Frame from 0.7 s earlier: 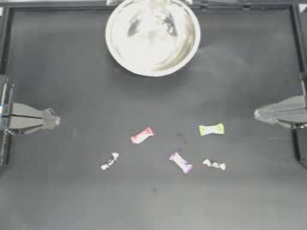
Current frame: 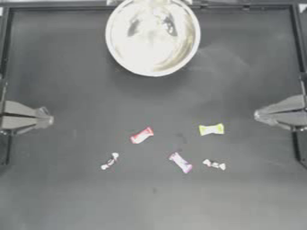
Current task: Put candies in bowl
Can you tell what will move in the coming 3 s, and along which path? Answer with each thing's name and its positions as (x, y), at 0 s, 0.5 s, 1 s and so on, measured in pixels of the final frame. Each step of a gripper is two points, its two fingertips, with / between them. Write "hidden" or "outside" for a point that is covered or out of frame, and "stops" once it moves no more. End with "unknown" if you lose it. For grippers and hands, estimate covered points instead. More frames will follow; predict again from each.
left gripper: (53, 119)/(53, 122) (56, 102)/(52, 138) (59, 95)/(59, 131) (72, 99)/(78, 130) (81, 112)/(90, 141) (91, 124)/(101, 152) (99, 135)/(111, 161)
right gripper: (255, 113)/(255, 117) (253, 97)/(258, 136) (251, 98)/(256, 137) (250, 99)/(255, 137) stops

